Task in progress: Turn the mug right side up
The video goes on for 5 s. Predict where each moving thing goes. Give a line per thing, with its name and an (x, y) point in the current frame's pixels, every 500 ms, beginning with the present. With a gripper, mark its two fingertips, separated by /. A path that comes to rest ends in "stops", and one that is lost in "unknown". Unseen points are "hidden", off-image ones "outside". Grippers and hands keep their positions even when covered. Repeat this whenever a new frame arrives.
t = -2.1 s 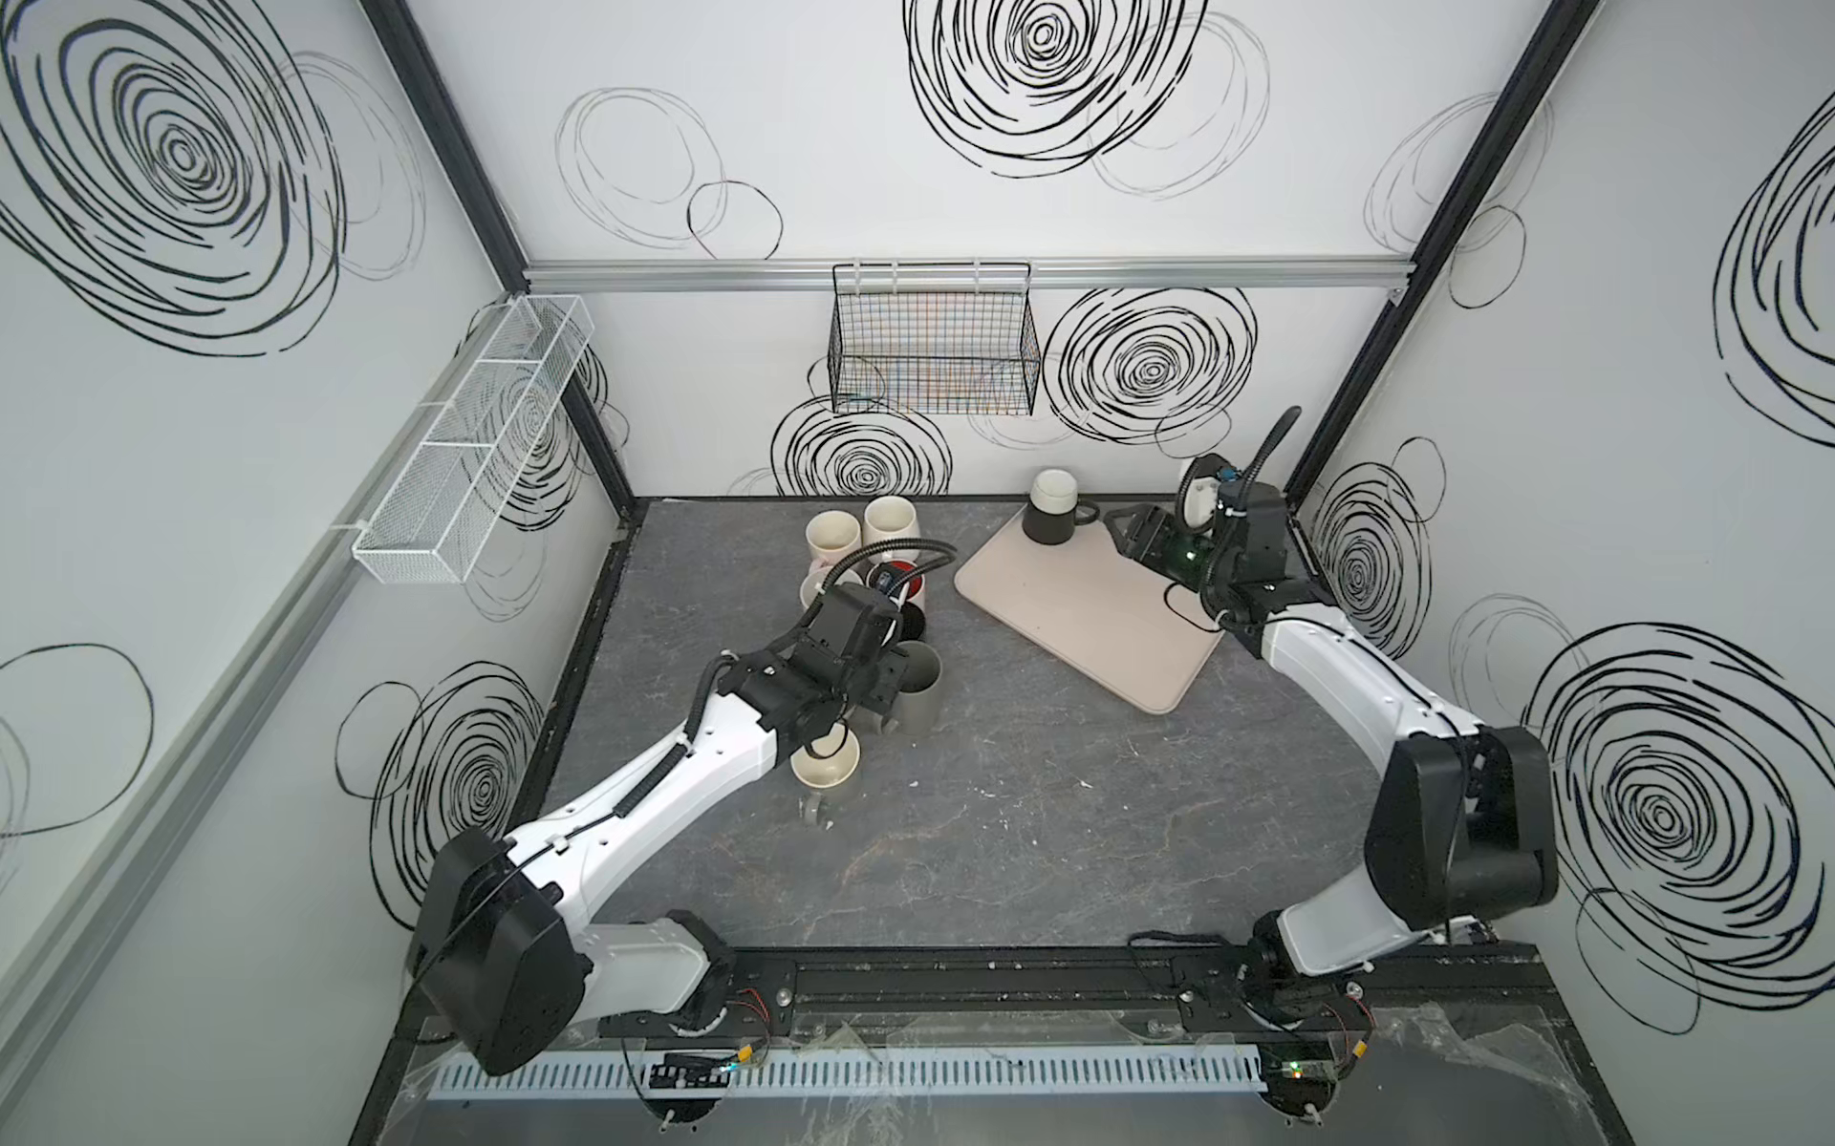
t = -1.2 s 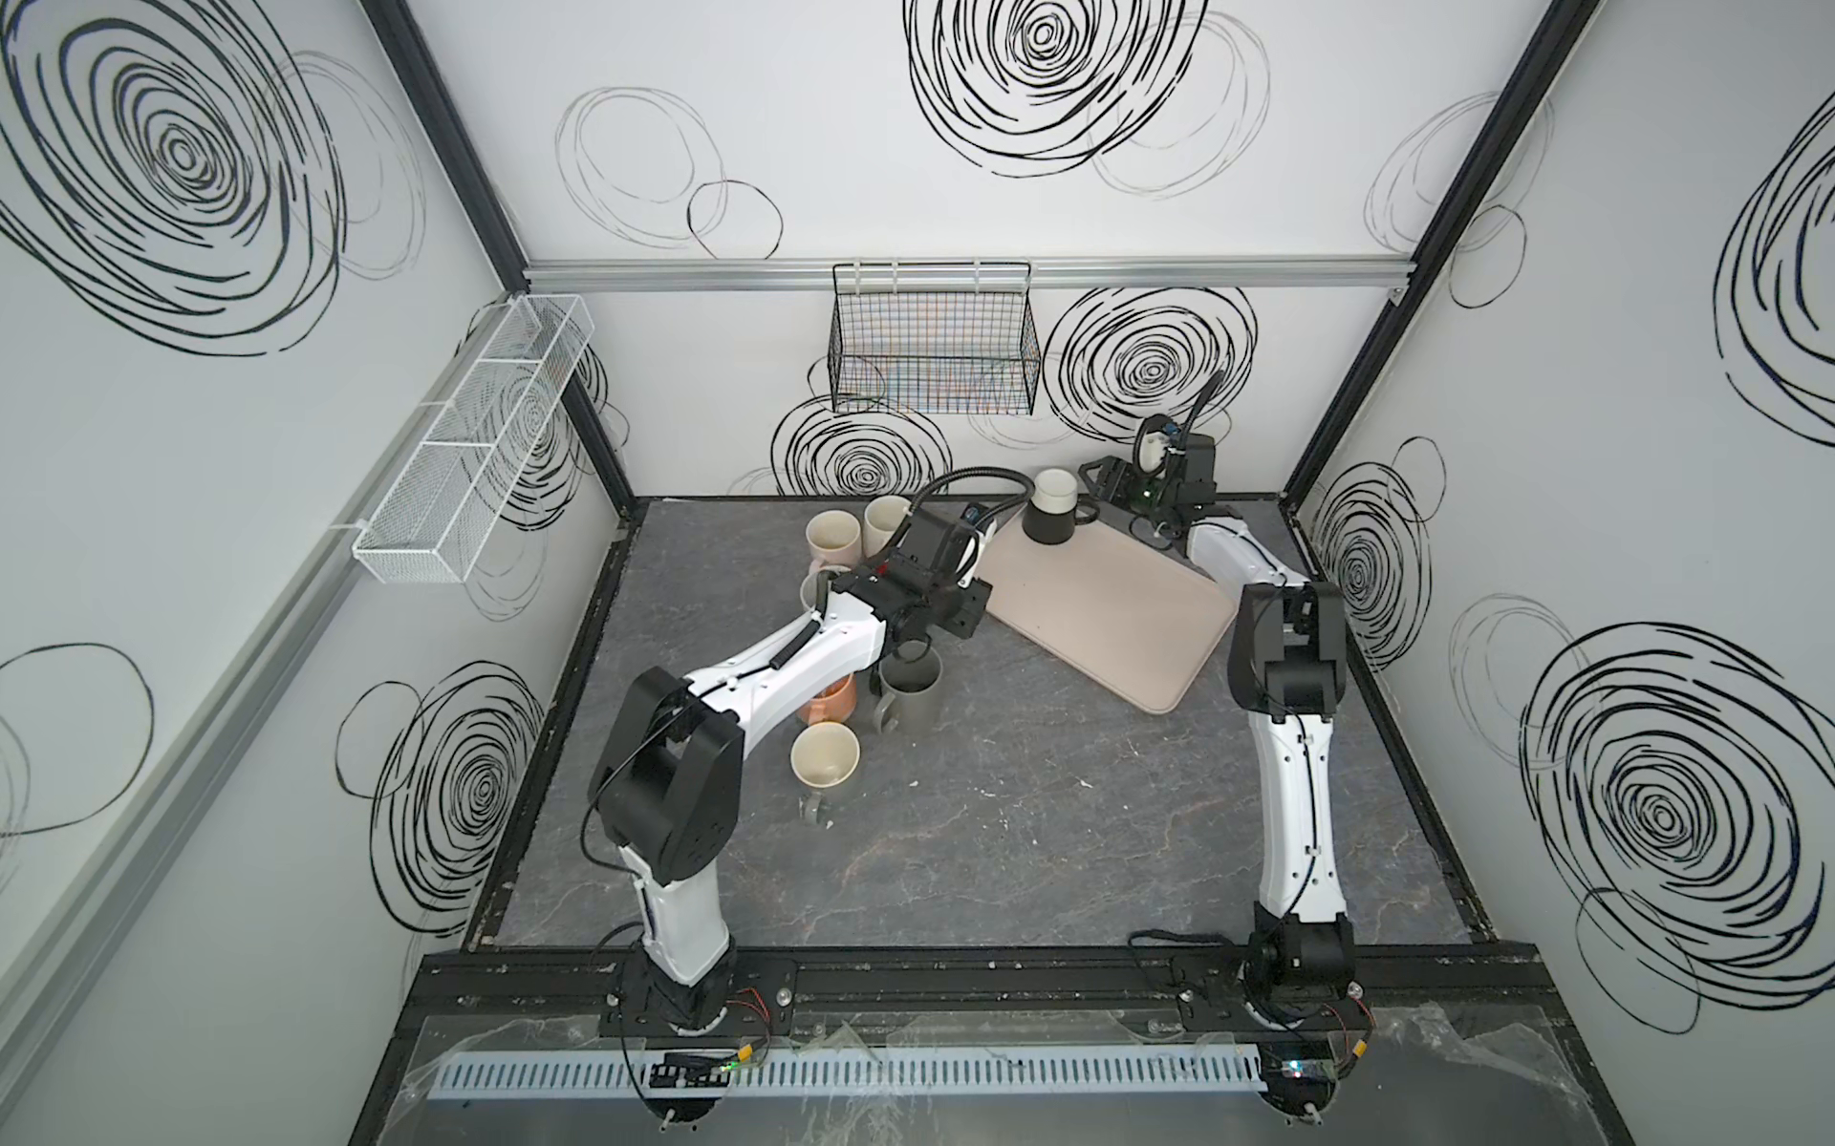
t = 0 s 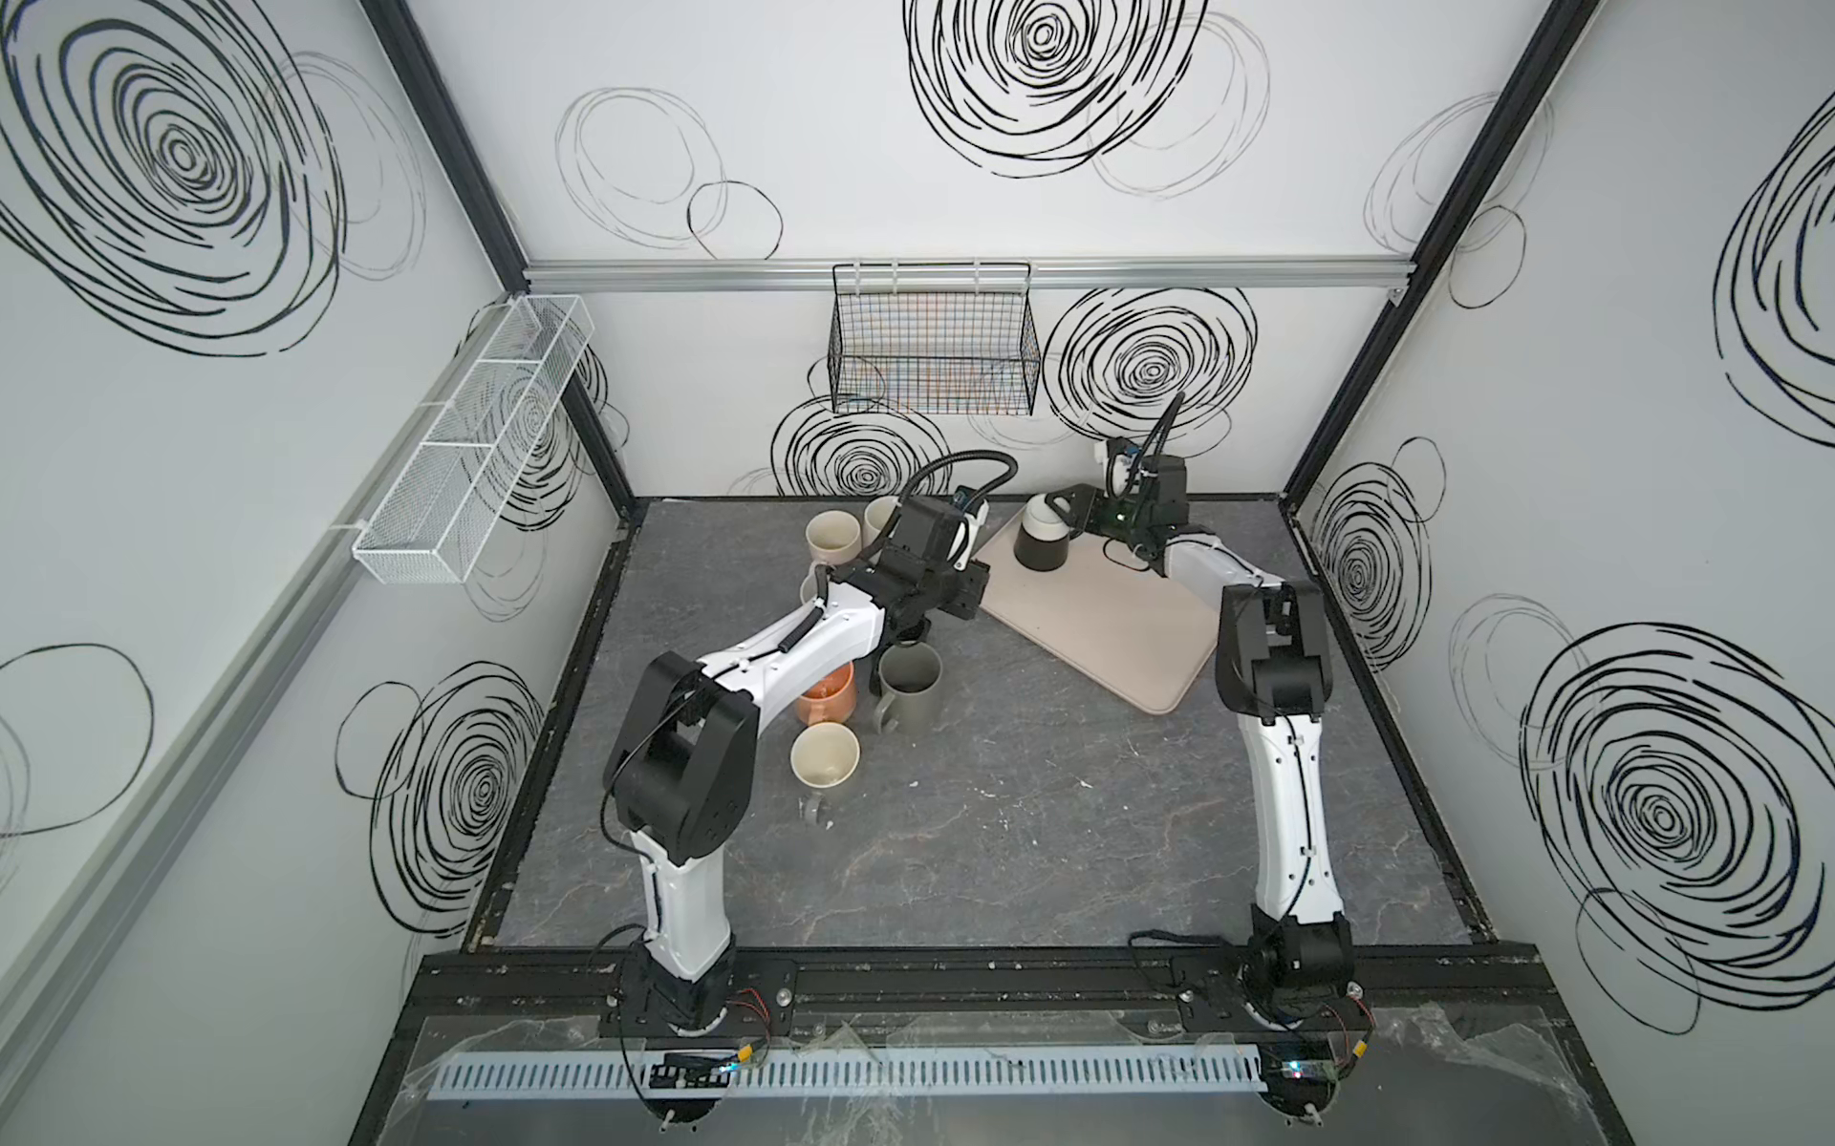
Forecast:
black and white mug: (1047, 533) (1055, 579) (1072, 610) (1068, 601) (1065, 592) (1058, 593) (1060, 592) (1069, 587) (1087, 567) (1092, 527) (1053, 505)
robot's left gripper: (960, 569)/(988, 579) (1006, 591)/(1033, 599) (1046, 610)/(1065, 612) (1065, 606)/(1082, 606) (1061, 605)/(1077, 605) (1045, 613)/(1061, 611) (1030, 611)/(1046, 610) (1023, 611)/(1040, 610) (1019, 593)/(1037, 594) (992, 568)/(1015, 572) (973, 558)/(994, 560)
robot's right gripper: (1048, 498)/(1061, 502) (1059, 546)/(1072, 550) (1077, 585)/(1096, 592) (1116, 582)/(1143, 591) (1081, 615)/(1098, 618) (1059, 623)/(1079, 625) (1058, 612)/(1079, 613) (1069, 611)/(1078, 610) (1086, 599)/(1095, 599) (1081, 561)/(1089, 562) (1052, 530)/(1055, 529)

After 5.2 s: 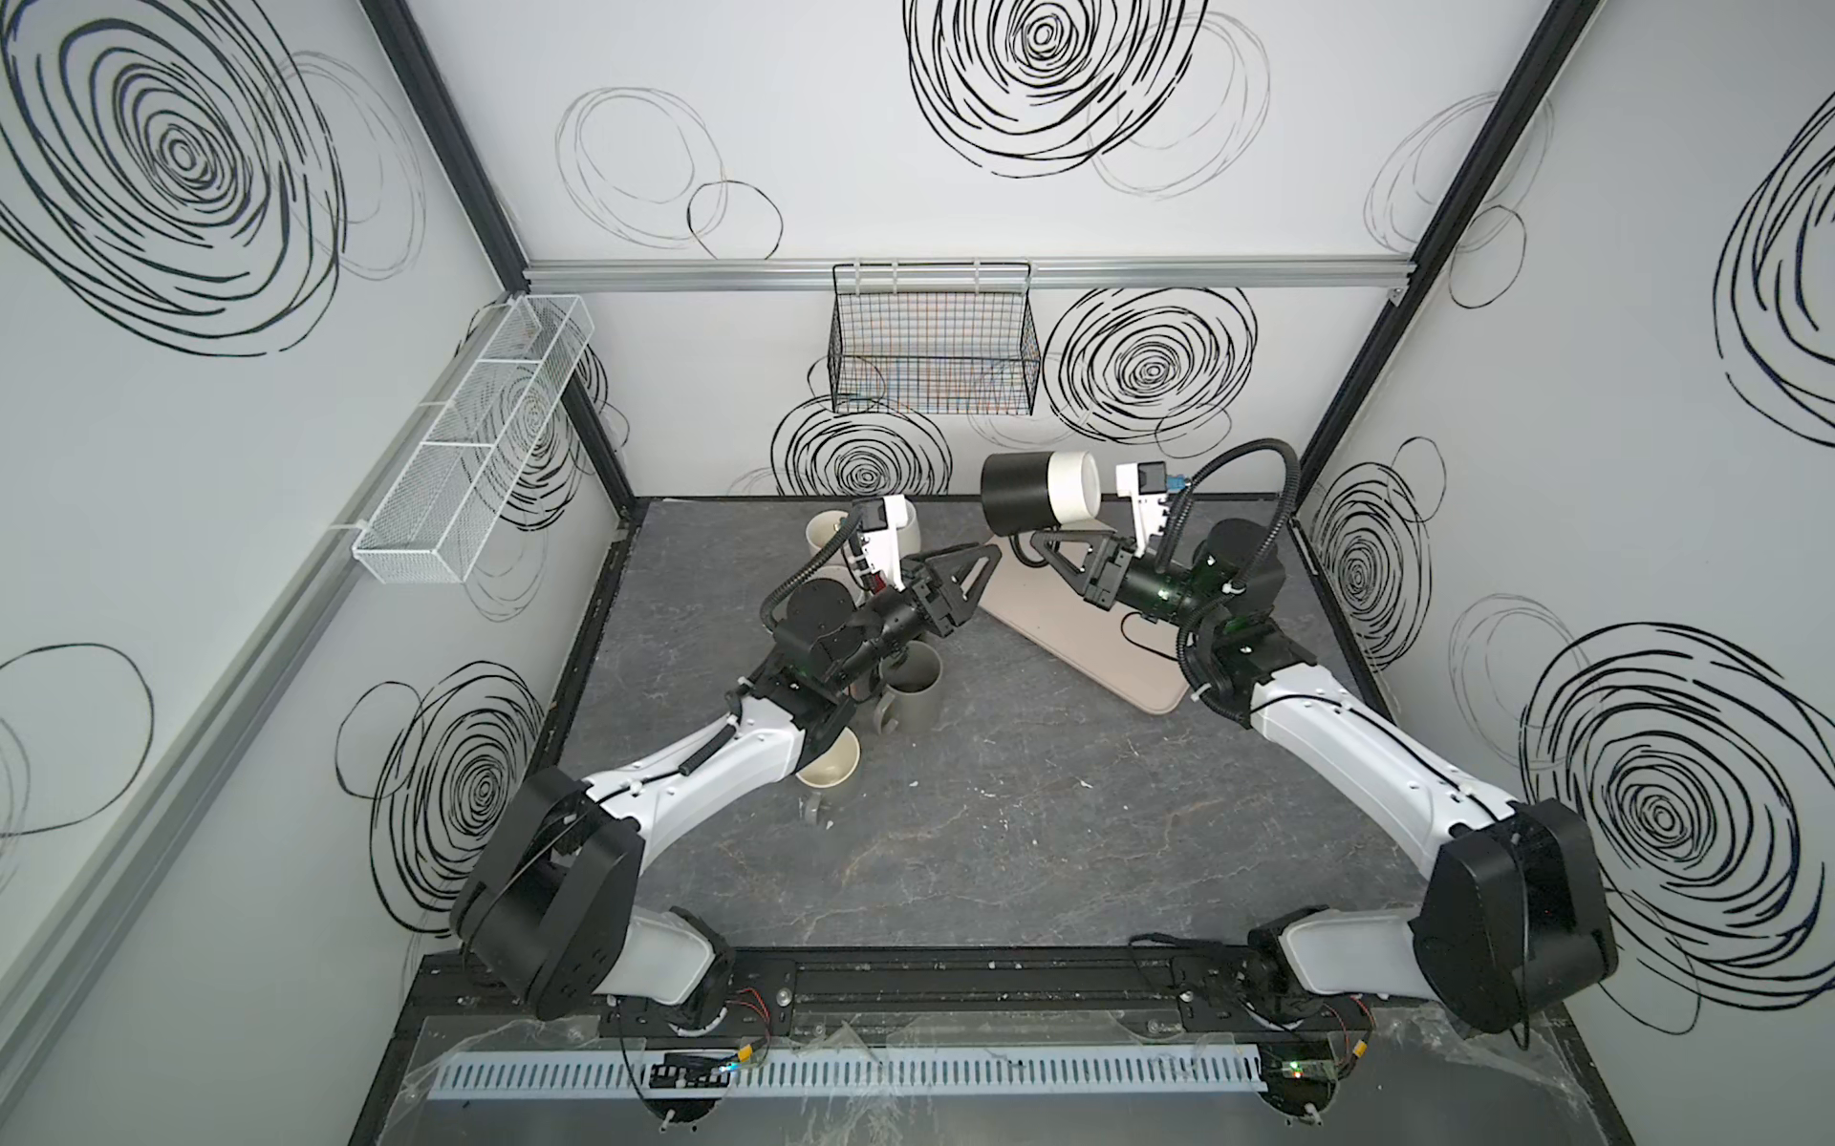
black and white mug: (1038, 496) (1020, 505) (1015, 507) (1008, 509) (983, 569) (957, 670) (928, 748) stops
robot's left gripper: (978, 547)/(996, 549) (990, 552)/(1002, 551) (1008, 553)/(1016, 551) (1007, 553)/(1009, 552) (953, 594)/(960, 596) (920, 707)/(928, 714) (894, 769)/(903, 776) (884, 791)/(893, 797) (876, 783)/(886, 789) (869, 766)/(898, 783) (833, 684)/(884, 702)
robot's right gripper: (1033, 539)/(1036, 537) (1019, 549)/(1021, 547) (1011, 552)/(1013, 550) (1006, 552)/(1009, 549) (1044, 576)/(1062, 565) (1077, 623)/(1102, 617) (1090, 664)/(1117, 660) (1088, 665)/(1116, 661) (1090, 665)/(1118, 660) (1095, 662)/(1132, 658) (1164, 632)/(1228, 641)

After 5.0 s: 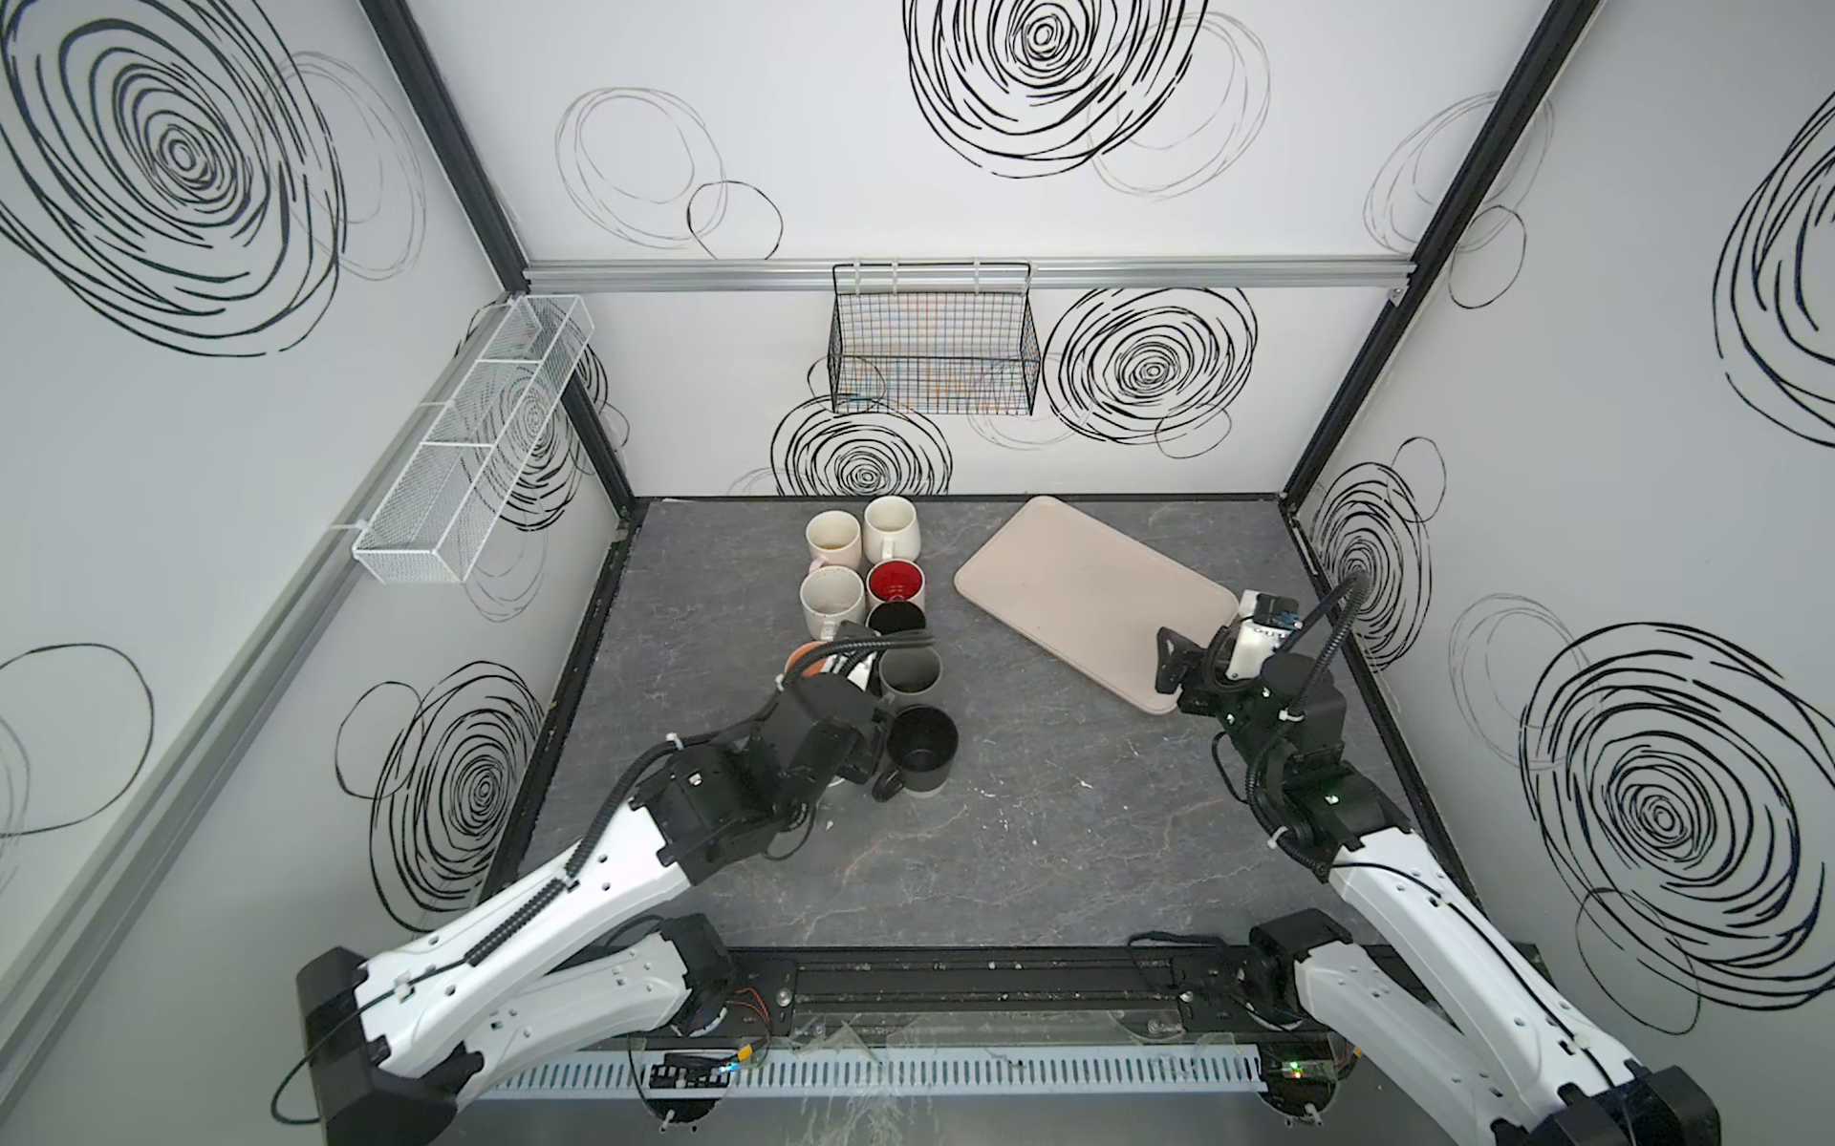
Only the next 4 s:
robot's left gripper: (833, 684)/(884, 703) (650, 673)/(736, 662) (634, 721)/(711, 696) (666, 708)/(741, 692) (692, 670)/(763, 657) stops
robot's right gripper: (1164, 632)/(1228, 641) (1212, 669)/(1289, 685) (1209, 671)/(1284, 685) (1208, 670)/(1281, 684) (1190, 665)/(1260, 671) (1191, 643)/(1259, 650) stops

